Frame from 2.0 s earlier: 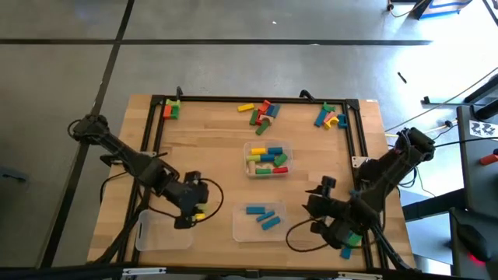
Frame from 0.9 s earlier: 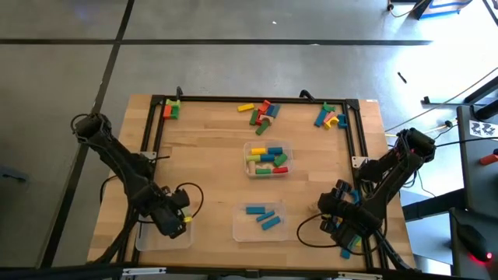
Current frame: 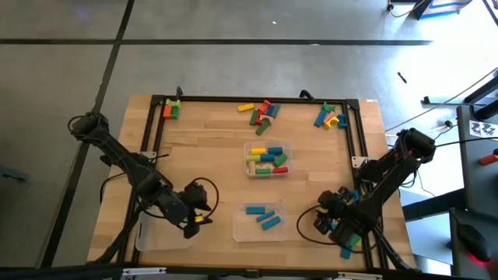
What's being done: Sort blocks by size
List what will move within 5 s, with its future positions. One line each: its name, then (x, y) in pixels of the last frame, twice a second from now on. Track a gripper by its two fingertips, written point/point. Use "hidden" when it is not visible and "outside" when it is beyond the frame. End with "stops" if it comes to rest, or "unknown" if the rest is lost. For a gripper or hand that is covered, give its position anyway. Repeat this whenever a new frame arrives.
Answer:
natural wood arch block: hidden hidden hidden hidden hidden hidden (310, 201) (291, 200) (259, 203) (229, 205) (212, 207)
robot's left gripper: (211, 210)/(212, 221) (211, 210)/(212, 221) (212, 209)/(212, 220) (212, 209)/(213, 220) (212, 208)/(213, 219) (212, 208)/(213, 219) (213, 207)/(213, 219) (213, 206)/(214, 218) (218, 196)/(220, 208) (225, 191)/(226, 204) (229, 185)/(230, 197)
robot's right gripper: (316, 211)/(323, 202) (312, 212)/(319, 203) (309, 208)/(316, 200) (312, 202)/(319, 195) (309, 201)/(317, 194) (310, 201)/(316, 194) (306, 201)/(312, 193) (287, 201)/(291, 192) (249, 211)/(251, 200) (224, 211)/(224, 200) (202, 218)/(202, 207)

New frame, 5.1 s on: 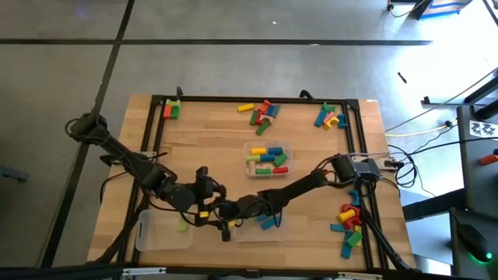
natural wood arch block: (209, 208) (201, 208) (193, 209) (185, 210) (179, 215) (178, 221) stops
robot's left gripper: (229, 185)/(230, 198) (222, 185)/(222, 198) (216, 172)/(216, 184) (214, 173)/(214, 186) (203, 165)/(204, 177) (207, 153)/(210, 165) (210, 156)/(212, 168) (209, 157)/(212, 169) (209, 157)/(212, 169) (215, 161)/(218, 173) (226, 173)/(229, 185)
robot's right gripper: (199, 220)/(198, 209) (195, 220)/(194, 209) (188, 214)/(188, 202) (182, 221)/(182, 210) (185, 226)/(184, 215) (177, 227)/(176, 216) (177, 230)/(175, 214) (187, 241)/(182, 225) (213, 223)/(209, 206) (271, 206)/(271, 190) (306, 209)/(309, 193)

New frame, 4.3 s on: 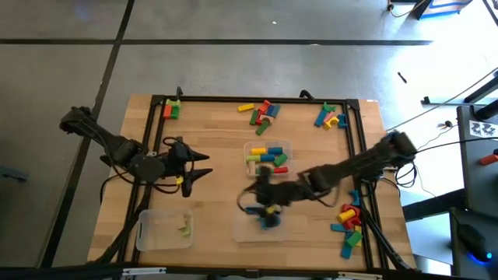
robot's left gripper: (210, 158)/(213, 169) (222, 168)/(225, 180) (230, 177)/(233, 189) (242, 181)/(245, 193) (243, 182)/(246, 193) (243, 182)/(246, 193) (243, 182)/(246, 193) (243, 181)/(246, 193) (243, 181)/(246, 193) (243, 181)/(246, 193) (247, 187)/(250, 198)
robot's right gripper: (246, 209)/(245, 192) (295, 207)/(298, 191) (322, 217)/(325, 202) (325, 223)/(328, 209) (322, 228)/(324, 214) (316, 237)/(318, 222) (338, 253)/(340, 238) (353, 250)/(352, 235) (349, 250)/(348, 235) (338, 244)/(338, 229) (344, 229)/(346, 215)

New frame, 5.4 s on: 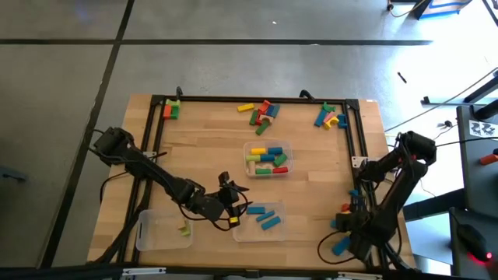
red arch block: hidden hidden hidden hidden hidden (315, 220) (285, 217) (255, 218) (224, 222) (201, 227) (187, 227)
robot's left gripper: (249, 189)/(252, 201) (249, 189)/(252, 201) (249, 189)/(252, 201) (249, 189)/(252, 201) (249, 190)/(252, 202) (247, 200)/(248, 213) (235, 203)/(235, 217) (228, 189)/(229, 204) (228, 186)/(229, 201) (228, 183)/(230, 197) (230, 167)/(234, 181)
robot's right gripper: (353, 229)/(353, 214) (347, 226)/(347, 213) (344, 222)/(344, 217) (346, 222)/(346, 219) (343, 222)/(343, 220) (317, 216)/(317, 215) (284, 215)/(284, 213) (254, 217)/(254, 215) (222, 221)/(221, 219) (200, 225)/(199, 222) (185, 225)/(185, 223)

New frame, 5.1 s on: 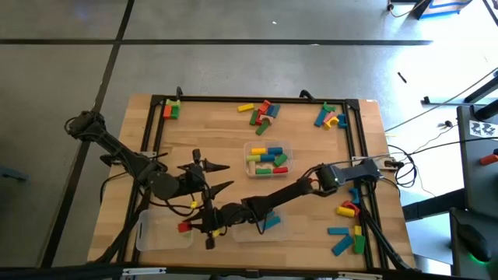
red arch block: (184, 227) (184, 225) (181, 237) stops
robot's left gripper: (230, 167)/(234, 180) (230, 167)/(234, 180) (223, 170)/(225, 184) (211, 167)/(213, 181) (215, 171)/(219, 183) (233, 171)/(238, 182) (236, 166)/(241, 177) stops
robot's right gripper: (183, 224)/(183, 222) (182, 225)/(182, 217) (186, 228)/(185, 216) (209, 232)/(207, 222) (265, 233)/(261, 224) (302, 232)/(300, 222) (338, 214)/(340, 205) (343, 212)/(345, 204) (346, 219)/(348, 205) (345, 218)/(346, 207) (344, 217)/(345, 211)

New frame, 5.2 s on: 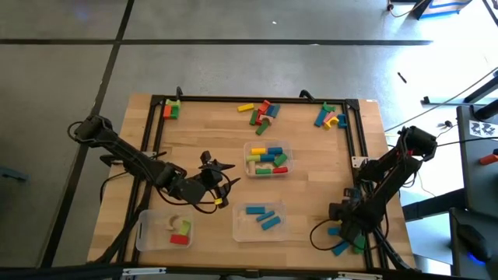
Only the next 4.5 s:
robot's right gripper: (343, 217)/(344, 211) (329, 217)/(330, 210) (303, 197)/(303, 190) (284, 167)/(285, 160) (280, 158)/(282, 151) (280, 161)/(282, 154) (280, 162)/(282, 153) (281, 170)/(283, 158) (297, 201)/(297, 187) (324, 226)/(325, 211)

